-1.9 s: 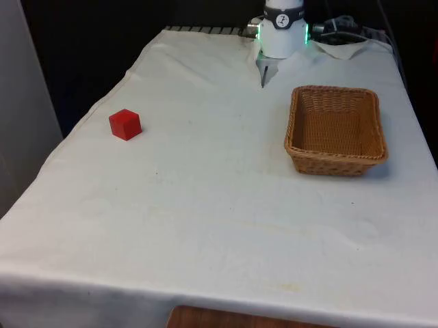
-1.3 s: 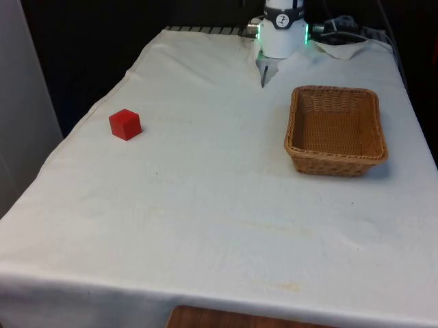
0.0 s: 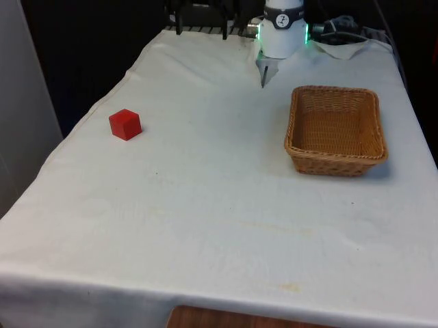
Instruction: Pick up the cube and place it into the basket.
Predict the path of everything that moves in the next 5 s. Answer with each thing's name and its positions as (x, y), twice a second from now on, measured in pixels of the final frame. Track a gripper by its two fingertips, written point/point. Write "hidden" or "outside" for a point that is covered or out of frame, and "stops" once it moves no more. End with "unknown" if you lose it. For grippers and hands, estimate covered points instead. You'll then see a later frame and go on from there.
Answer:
black robot gripper: (179, 33)/(224, 38) (160, 43)/(205, 50) (147, 50)/(190, 59) (142, 56)/(182, 66) (132, 65)/(169, 79) (120, 75)/(153, 91) (107, 84)/(137, 101) (104, 89)/(133, 106) (104, 94)/(131, 111) (106, 104)/(132, 121) (109, 113)/(133, 129)

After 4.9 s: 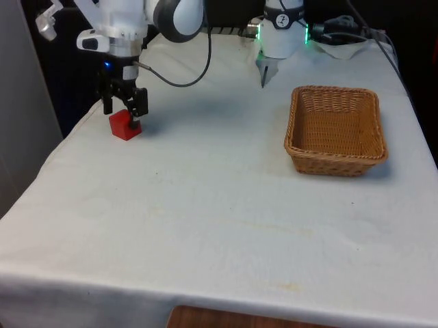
red cube: (125, 124) (124, 124) (127, 120) (132, 115) (144, 108) (159, 102) (174, 102) (190, 96) (205, 82) (226, 68) (255, 64)
black robot gripper: (107, 113)/(133, 128) (113, 116)/(132, 130) (119, 114)/(135, 127) (125, 109)/(141, 122) (135, 102)/(152, 115) (150, 96)/(168, 109) (165, 97)/(185, 108) (180, 92)/(201, 103) (194, 78)/(217, 88) (214, 64)/(239, 73) (242, 60)/(269, 68)

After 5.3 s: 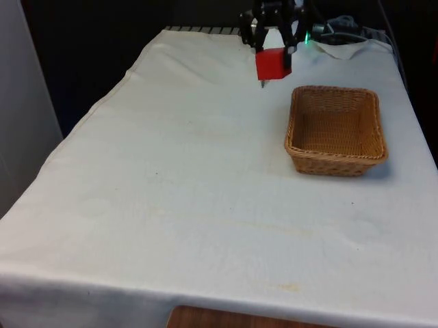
red cube: (273, 64) (302, 68) (327, 79) (343, 88) (347, 95) (349, 104) (342, 115) (332, 123) (335, 128) stops
black robot gripper: (259, 60)/(287, 68) (289, 65)/(318, 71) (313, 77)/(343, 82) (328, 90)/(359, 92) (332, 97)/(363, 100) (334, 106)/(364, 109) (327, 117)/(356, 121) (318, 125)/(346, 128) (315, 124)/(354, 128) (312, 113)/(359, 118) (303, 97)/(351, 103)

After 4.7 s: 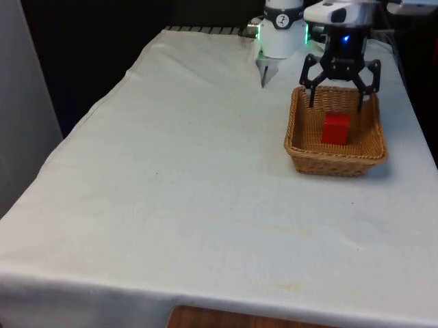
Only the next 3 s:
black robot gripper: (311, 107)/(359, 112) (298, 90)/(346, 98) (280, 82)/(328, 90) (260, 75)/(309, 85) (238, 70)/(287, 82) (212, 67)/(260, 80) (189, 67)/(233, 81)

